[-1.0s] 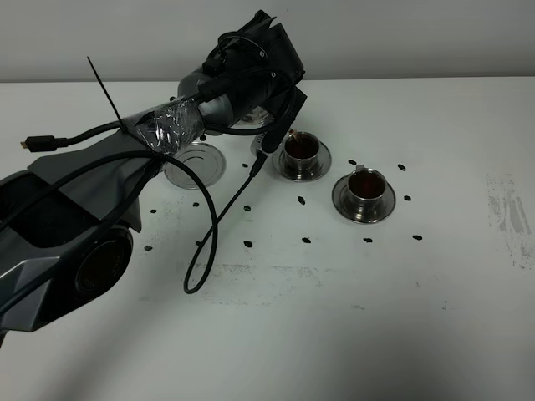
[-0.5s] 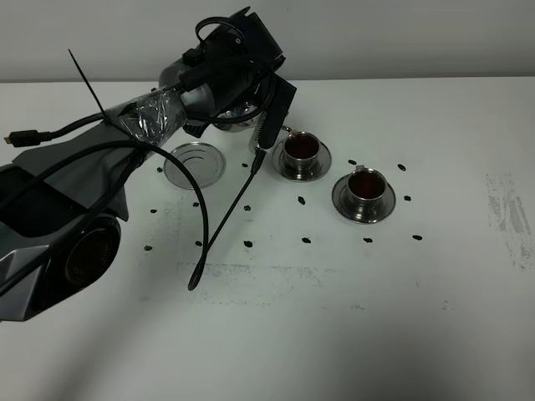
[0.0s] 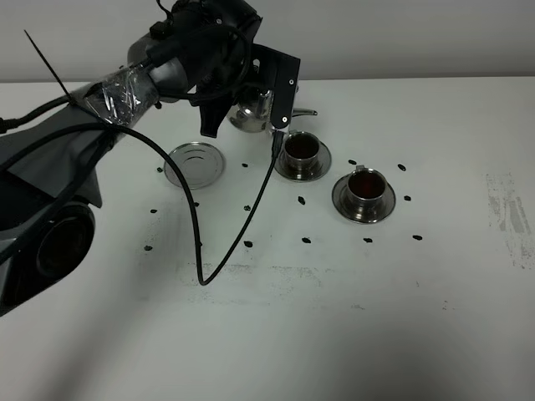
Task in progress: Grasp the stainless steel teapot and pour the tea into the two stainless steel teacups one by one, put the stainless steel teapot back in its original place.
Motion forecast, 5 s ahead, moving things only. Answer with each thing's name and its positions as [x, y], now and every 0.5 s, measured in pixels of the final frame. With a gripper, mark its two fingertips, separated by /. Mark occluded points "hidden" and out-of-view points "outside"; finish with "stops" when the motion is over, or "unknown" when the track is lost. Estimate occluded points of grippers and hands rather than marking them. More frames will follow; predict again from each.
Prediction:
stainless steel teapot: [256, 103] [254, 124] [263, 160] [261, 190] [246, 190] [200, 140] [172, 125] [183, 143] [191, 146] stops
black robot gripper: [221, 104]/[220, 114] [216, 127]/[218, 137] [227, 169]/[230, 179] [226, 200]/[229, 210] [212, 201]/[215, 211] [167, 157]/[173, 165] [140, 149]/[149, 155] [154, 166]/[163, 171] [162, 167]/[171, 172] stops

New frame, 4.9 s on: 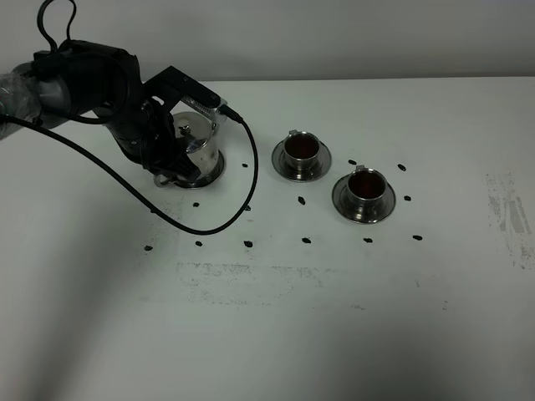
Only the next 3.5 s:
black robot gripper: [160, 170]/[170, 175] [158, 167]/[174, 177] [154, 164]/[182, 180] outside outside outside outside outside

